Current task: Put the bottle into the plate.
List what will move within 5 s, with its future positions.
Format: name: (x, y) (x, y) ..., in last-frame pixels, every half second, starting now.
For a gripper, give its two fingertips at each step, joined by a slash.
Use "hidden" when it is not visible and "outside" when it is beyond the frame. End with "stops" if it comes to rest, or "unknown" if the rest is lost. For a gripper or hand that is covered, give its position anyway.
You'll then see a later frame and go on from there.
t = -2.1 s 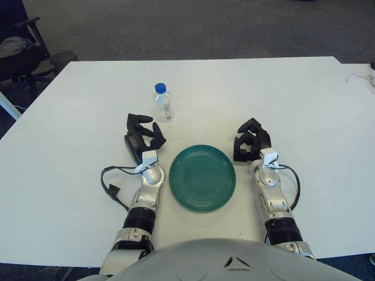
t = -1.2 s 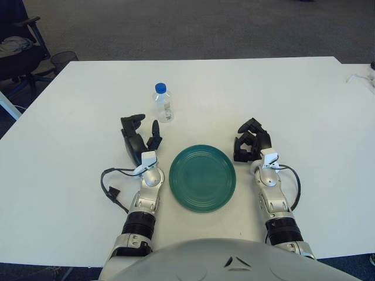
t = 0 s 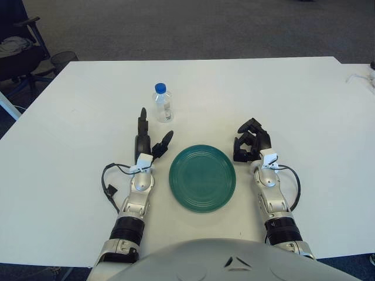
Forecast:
left gripper: (172, 131)/(144, 108) (173, 129)/(141, 107) (171, 122)/(140, 101) (173, 117)/(140, 99) (174, 112)/(142, 95) (174, 110)/(142, 92) (174, 108)/(143, 89) (174, 107)/(143, 88) (175, 106)/(144, 86) (176, 104)/(146, 84) (177, 105)/(148, 83)

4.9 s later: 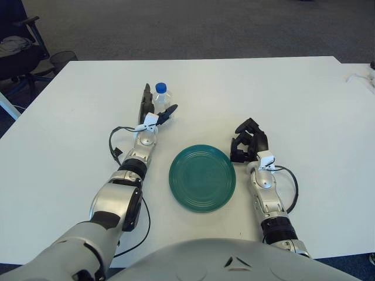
clear plastic bottle with blue cap: (163, 104) (166, 103) (168, 103) (170, 103) (172, 103) (174, 104) (173, 104) (170, 103) (168, 96) (176, 67) (196, 102)
left gripper: (177, 105)/(148, 84) (179, 104)/(150, 83) (181, 107)/(155, 85) (183, 108)/(161, 88) (184, 110)/(165, 92) (184, 109)/(168, 95) (182, 107)/(168, 95) (179, 105)/(165, 94) (178, 100)/(163, 88) (185, 78)/(172, 55) (198, 119)/(209, 90)

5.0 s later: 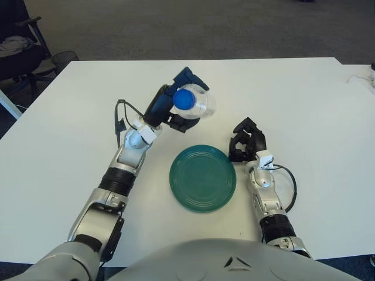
clear plastic bottle with blue cap: (196, 102) (199, 124) (202, 146) (202, 162) (198, 169) (198, 173) (205, 174) (211, 184) stops
left gripper: (198, 119)/(209, 90) (194, 136)/(212, 112) (190, 153)/(215, 134) (188, 164)/(215, 149) (186, 167)/(213, 159) (187, 169)/(215, 163) (187, 174)/(222, 160) (184, 176)/(232, 154) (185, 174)/(235, 152) (186, 168)/(233, 146) (196, 133)/(216, 105)

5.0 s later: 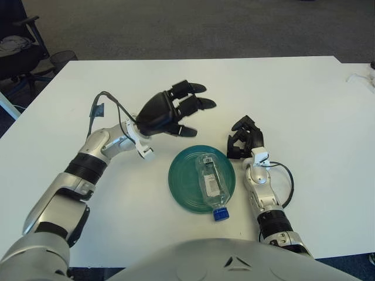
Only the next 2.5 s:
left gripper: (196, 133)/(216, 105) (180, 76)/(182, 66) (146, 94)/(145, 90) (159, 117)/(159, 114) stops

